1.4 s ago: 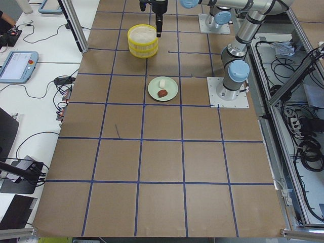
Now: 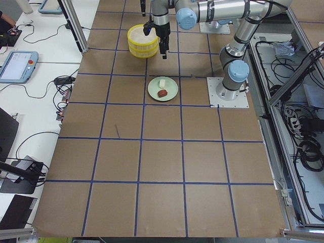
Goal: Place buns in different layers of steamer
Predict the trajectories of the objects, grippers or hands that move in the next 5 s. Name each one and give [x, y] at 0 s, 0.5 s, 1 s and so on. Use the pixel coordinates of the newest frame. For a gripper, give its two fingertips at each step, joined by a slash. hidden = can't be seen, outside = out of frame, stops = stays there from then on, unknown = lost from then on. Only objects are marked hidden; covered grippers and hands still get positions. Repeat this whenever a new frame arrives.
white bun: [162, 83] [162, 83] [162, 83] [160, 80] [154, 69] [147, 58] [145, 53] [146, 51] [146, 50] hidden hidden
yellow steamer layer: [143, 37] [143, 37] [144, 36] [145, 33] [147, 25] [149, 17] [151, 14] [151, 14] [149, 17] [146, 22] [146, 28]
right gripper: [165, 59]/[165, 56] [162, 69]/[163, 65] [160, 79]/[161, 75] [157, 83]/[158, 79] [152, 71]/[152, 67] [146, 59]/[147, 56] [145, 53]/[145, 50] [146, 51]/[146, 48] [149, 58]/[149, 55] [154, 77]/[154, 73] [157, 84]/[157, 80]
left gripper: [143, 16]/[143, 14] [144, 20]/[144, 18] [145, 24]/[145, 22] [145, 27]/[145, 24] outside outside outside outside outside [146, 13]/[146, 11] [147, 19]/[146, 16]

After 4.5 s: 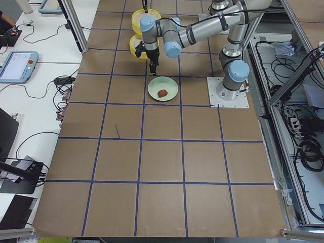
brown bun: [163, 93] [163, 93] [163, 93] [161, 88] [155, 69] [149, 51] [144, 39] [141, 37] [140, 38] stops
yellow steamer layer: [146, 22] [146, 27] [146, 33] [145, 37] stops
right gripper: [153, 76]/[153, 72] [156, 84]/[157, 80] [159, 92]/[161, 87] [160, 91]/[161, 87] [155, 72]/[156, 68] [150, 52]/[150, 49] [146, 41]/[146, 38] [144, 37]/[144, 34] [145, 36]/[144, 33] [145, 35]/[144, 32] [143, 44]/[142, 40]
left gripper: [146, 13]/[146, 10] [147, 18]/[146, 16] [147, 24]/[147, 21] [147, 28]/[147, 25] outside outside outside outside outside outside outside

